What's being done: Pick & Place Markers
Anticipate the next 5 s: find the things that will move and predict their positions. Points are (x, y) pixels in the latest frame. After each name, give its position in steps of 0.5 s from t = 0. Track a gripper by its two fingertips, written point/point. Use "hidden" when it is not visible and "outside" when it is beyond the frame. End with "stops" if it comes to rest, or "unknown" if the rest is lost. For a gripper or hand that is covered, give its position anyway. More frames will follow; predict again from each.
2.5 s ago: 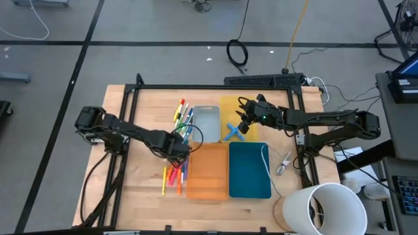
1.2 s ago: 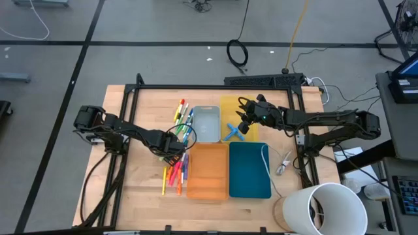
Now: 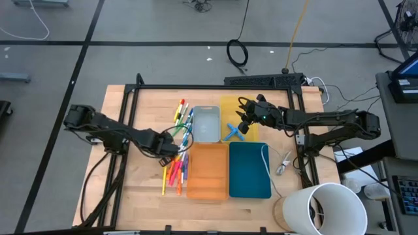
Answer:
light green highlighter: hidden (186, 123) (193, 123) (202, 124) (206, 127) (215, 126) (219, 127) (219, 127) (222, 126) (229, 121) (236, 117)
robot's left gripper: (157, 146)/(158, 148) (172, 127)/(173, 129) (198, 123)/(198, 126) (202, 123)/(201, 126) (207, 126)/(207, 129) (216, 128)/(216, 130) (219, 128)/(218, 131) (218, 128)/(218, 132) (219, 125)/(218, 132) (213, 115)/(213, 127) (200, 110)/(202, 122)
robot's right gripper: (236, 111)/(239, 108) (236, 111)/(239, 107) (232, 109)/(235, 105) (215, 117)/(218, 110) (212, 130)/(213, 119) (211, 131)/(212, 120) (211, 131)/(212, 121) (211, 130)/(211, 129) (211, 130)/(211, 129) (214, 124)/(214, 123) (229, 114)/(229, 113)

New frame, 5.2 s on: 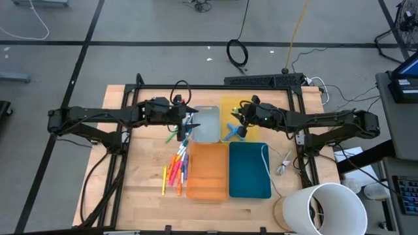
light green highlighter: (238, 116) (244, 115) (244, 115) (245, 121) (245, 128) stops
robot's left gripper: (198, 111)/(200, 124) (190, 105)/(193, 116) (189, 105)/(192, 117) (189, 106)/(192, 117) (189, 106)/(192, 117) (180, 124)/(183, 134) (166, 155)/(170, 165) (162, 162)/(169, 170) (164, 161)/(172, 168) (163, 159)/(171, 167) (159, 160)/(168, 166)
robot's right gripper: (232, 113)/(233, 112) (238, 109)/(239, 108) (237, 109)/(238, 108) (236, 110)/(239, 105) (235, 110)/(239, 105) (235, 110)/(239, 105) (235, 109)/(238, 104) (233, 107)/(237, 102) stops

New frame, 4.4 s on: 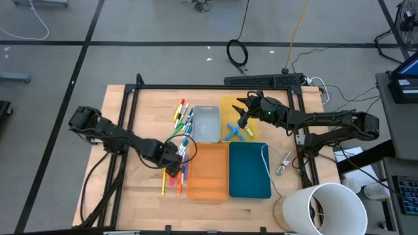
orange highlighter: (171, 168) (171, 167) (171, 166) hidden (179, 148) (182, 120) (194, 119) (201, 122) (206, 124) (215, 125) (217, 125)
robot's left gripper: (163, 159)/(171, 167) (160, 159)/(168, 165) (159, 160)/(168, 166) (163, 160)/(165, 162) (165, 145)/(166, 147) (177, 111)/(179, 113) (200, 119)/(199, 122) (206, 122)/(205, 125) (206, 123)/(205, 126) (217, 124)/(217, 127) (218, 125)/(218, 128)
robot's right gripper: (233, 105)/(237, 100) (233, 105)/(237, 100) (233, 105)/(237, 100) (233, 105)/(237, 100) (233, 105)/(237, 100) (232, 105)/(236, 99) (225, 109)/(227, 103) (212, 123)/(213, 116) (207, 134)/(208, 122) stops

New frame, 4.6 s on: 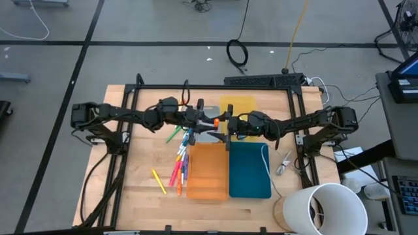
orange highlighter: (216, 125) (217, 125) (217, 126) (217, 127) (221, 127) (236, 124) (240, 123) (241, 121) (240, 124) (241, 136) (240, 140)
robot's left gripper: (218, 123)/(218, 126) (218, 125)/(218, 128) (218, 127)/(217, 130) (219, 124)/(218, 130) (199, 105)/(201, 119) (181, 105)/(184, 118) (181, 105)/(184, 118) (181, 105)/(184, 118) (181, 105)/(184, 118) (181, 105)/(184, 118) (179, 150)/(176, 162)
robot's right gripper: (207, 133)/(208, 122) (207, 134)/(208, 123) (207, 131)/(208, 125) (208, 130)/(208, 128) (212, 128)/(212, 127) (231, 124)/(232, 123) (234, 124)/(234, 122) (234, 122)/(235, 120) (234, 122)/(236, 119) (234, 120)/(239, 114) (234, 120)/(239, 113)

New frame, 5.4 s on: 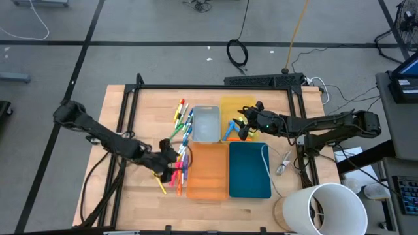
purple highlighter: (186, 167) (186, 167) (186, 167) (180, 166) (177, 164) (177, 162) (176, 161) (175, 158) (182, 147) (195, 138) (206, 133)
thin yellow marker: (159, 181) (159, 181) (159, 181) (158, 183) (155, 183) (155, 183) (155, 183) (151, 184) stops
orange marker: (179, 182) (179, 182) (179, 182) (168, 183) (163, 183) (163, 183) (162, 183) (159, 183) stops
pink highlighter: (175, 173) hidden hidden (163, 174) (159, 174) (159, 174) (158, 174) (153, 175) stops
white marker with teal cap: (183, 174) (183, 174) (183, 174) hidden hidden hidden (165, 171) (160, 170) stops
white marker with pink cap: (182, 161) (182, 161) (182, 161) hidden hidden hidden hidden hidden (169, 157) stops
robot's left gripper: (181, 156)/(182, 169) (186, 160)/(185, 172) (187, 167)/(185, 180) (187, 169)/(186, 181) (181, 160)/(183, 172) (175, 159)/(180, 168) (171, 159)/(175, 165) (172, 160)/(173, 162) (180, 142)/(181, 145) (199, 130)/(199, 133) (206, 131)/(205, 134)
robot's right gripper: (233, 119)/(238, 112) (233, 119)/(238, 112) (233, 118)/(238, 112) (233, 118)/(237, 112) (233, 118)/(237, 112) (232, 117)/(237, 111) (233, 117)/(237, 111) (233, 117)/(237, 111) (232, 117)/(236, 111) (221, 124)/(224, 117) (214, 134)/(215, 125)

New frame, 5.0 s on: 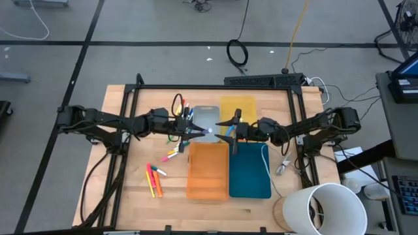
purple highlighter: (206, 133) (208, 133) (209, 134) (214, 133) (223, 129) (233, 125) hidden hidden (246, 131) stops
robot's left gripper: (206, 131)/(205, 134) (208, 133)/(208, 136) (208, 134)/(208, 137) (208, 135)/(207, 138) (208, 132)/(207, 138) (197, 119)/(200, 132) (175, 113)/(180, 122) (176, 113)/(180, 123) (176, 114)/(180, 123) (176, 128)/(179, 138) (155, 167)/(160, 174)
robot's right gripper: (214, 134)/(215, 125) (206, 138)/(207, 129) (202, 140)/(202, 131) (202, 138)/(203, 131) (203, 136)/(203, 134) (222, 122)/(223, 120) (237, 111)/(238, 109) (236, 112)/(239, 109) stops

